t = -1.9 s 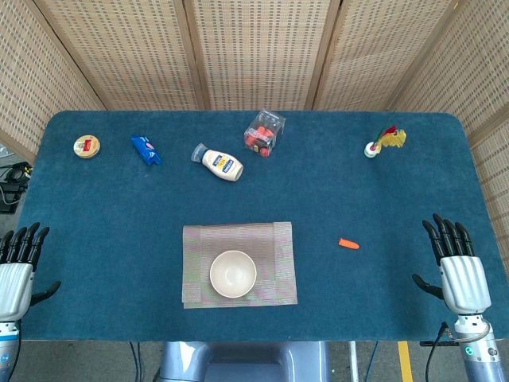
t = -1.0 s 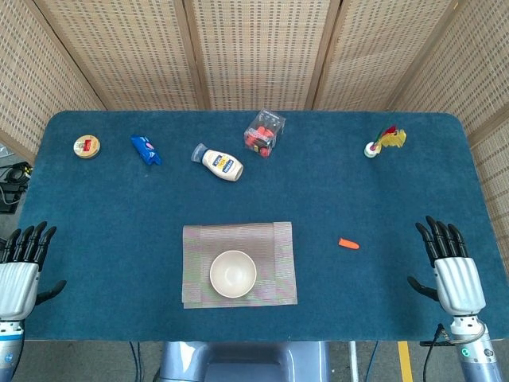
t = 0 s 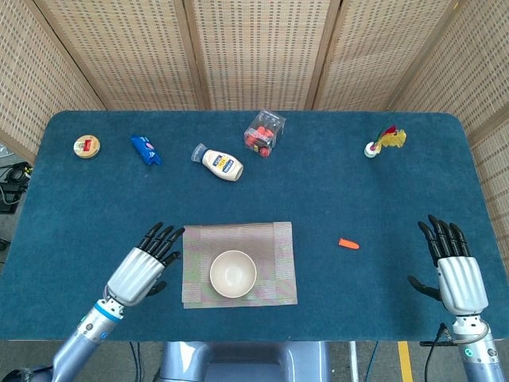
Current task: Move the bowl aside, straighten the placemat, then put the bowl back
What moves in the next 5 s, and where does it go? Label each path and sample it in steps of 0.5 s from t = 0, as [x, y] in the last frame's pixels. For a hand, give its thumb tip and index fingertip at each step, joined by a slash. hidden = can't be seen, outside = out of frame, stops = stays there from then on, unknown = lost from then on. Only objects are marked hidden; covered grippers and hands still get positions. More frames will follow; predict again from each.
cream bowl: [233, 274] [233, 274] [233, 274] [234, 271] [219, 256] [165, 222] [136, 218] [122, 224] [117, 224] stops
left robot hand: [165, 283]/[180, 254] [192, 292]/[209, 265] [209, 289]/[224, 269] [216, 281]/[228, 268] [202, 267]/[212, 255] [149, 240]/[157, 223] [120, 236]/[127, 219] [107, 241]/[112, 224] [98, 247]/[106, 209] [119, 263]/[130, 227] [154, 292]/[166, 265]
right robot hand: [409, 277]/[419, 222] [412, 276]/[425, 220] [414, 275]/[428, 220] [414, 275]/[429, 219] [414, 275]/[430, 219] [411, 277]/[423, 221] [409, 278]/[421, 222] [408, 279]/[419, 223] [407, 279]/[419, 223] [406, 279]/[418, 224] [410, 277]/[423, 222]

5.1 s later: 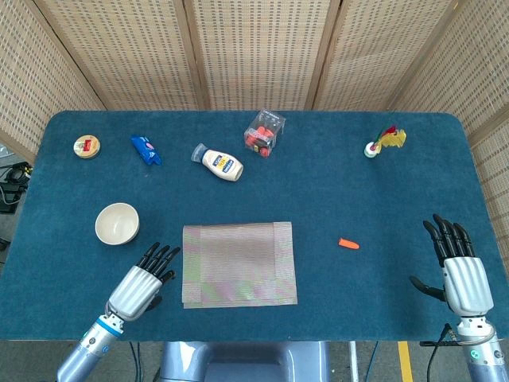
beige woven placemat: [239, 265] [239, 265] [239, 265] [239, 265] [241, 264] [242, 263] [241, 263] [240, 264] [239, 264] [237, 250] [234, 227]
left robot hand: [161, 298]/[173, 273] [172, 303]/[185, 282] [181, 304]/[192, 285] [183, 303]/[195, 283] [189, 302]/[200, 285] [192, 302]/[201, 286] [192, 299]/[200, 285] [192, 289]/[199, 276] [190, 247]/[195, 234] [180, 193]/[182, 177] [166, 167]/[169, 142]
right robot hand: [410, 277]/[424, 221] [412, 276]/[428, 220] [414, 275]/[431, 220] [414, 275]/[432, 219] [414, 275]/[433, 219] [414, 275]/[431, 220] [413, 276]/[431, 220] [413, 276]/[431, 220] [417, 274]/[435, 218] [419, 272]/[438, 215] [421, 269]/[440, 213]

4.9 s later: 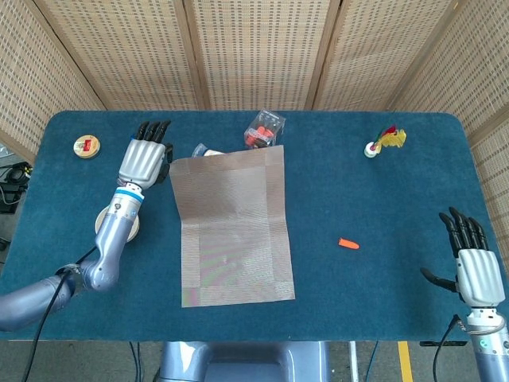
left robot hand: [169, 163]/[171, 146] [157, 177]/[163, 130] [123, 220]/[123, 169] [91, 260]/[84, 210] [78, 274]/[68, 224] [72, 274]/[60, 223] stops
right robot hand: [422, 269]/[441, 213] [419, 270]/[437, 214] [412, 275]/[425, 219] [404, 279]/[415, 223] [370, 284]/[368, 233] [315, 299]/[298, 253] [295, 299]/[280, 252] [295, 302]/[281, 253] [294, 304]/[281, 254] [291, 303]/[280, 254] [287, 299]/[277, 252]

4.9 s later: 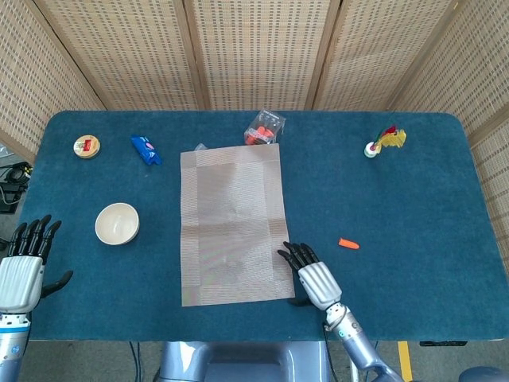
beige woven placemat: [235, 226] [233, 224] [233, 224] [233, 223] [234, 222] [233, 224] [233, 224] [237, 229] [251, 243] [270, 251] [287, 244]
right robot hand: [288, 300]/[278, 251] [284, 290]/[276, 254] [285, 290]/[280, 263] [286, 288]/[283, 270] [289, 281]/[285, 268] [291, 280]/[287, 271] [291, 280]/[288, 274] [297, 281]/[295, 277] [320, 284]/[318, 280] [353, 269]/[351, 265] [372, 228]/[371, 224]

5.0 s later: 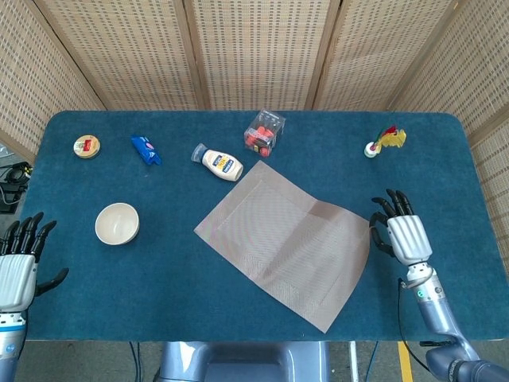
beige woven placemat: [287, 244] [292, 238] stops
left robot hand: [68, 269]/[56, 221] [68, 268]/[56, 221] [69, 269]/[58, 221] [77, 264]/[69, 216] [102, 251]/[103, 201] [143, 240]/[157, 194] [177, 237]/[199, 196] [194, 237]/[216, 200] [205, 238]/[225, 204] [210, 238]/[229, 208] [214, 235]/[228, 215]
right robot hand: [372, 228]/[371, 224] [374, 215]/[371, 211] [379, 214]/[379, 192] [390, 237]/[399, 188] [401, 261]/[418, 208] [404, 264]/[424, 211] [406, 263]/[429, 210] [411, 260]/[436, 208] [413, 259]/[441, 206] [412, 258]/[442, 206] [409, 260]/[437, 207]

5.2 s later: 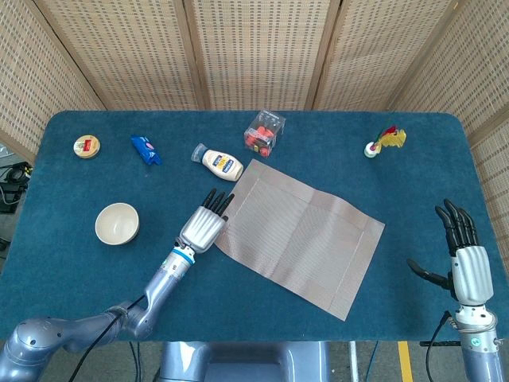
beige woven placemat: [294, 238] [291, 240] [261, 273] [252, 280] [249, 285] [248, 289] [243, 290] [236, 292] stops
left robot hand: [216, 234]/[227, 218] [212, 238]/[223, 223] [177, 247]/[187, 233] [165, 264]/[175, 251] [161, 281]/[171, 267] [153, 300]/[170, 278] [142, 307]/[166, 280] [135, 302]/[163, 265] [135, 293]/[163, 250] [122, 284]/[139, 238] [107, 281]/[115, 232]
right robot hand: [408, 260]/[436, 208] [407, 261]/[434, 208] [400, 267]/[425, 213] [397, 268]/[420, 216] [396, 269]/[418, 216] [395, 269]/[417, 216] [395, 269]/[416, 216] [394, 270]/[414, 217] [392, 271]/[411, 218] [383, 281]/[390, 230] [372, 288]/[369, 240]

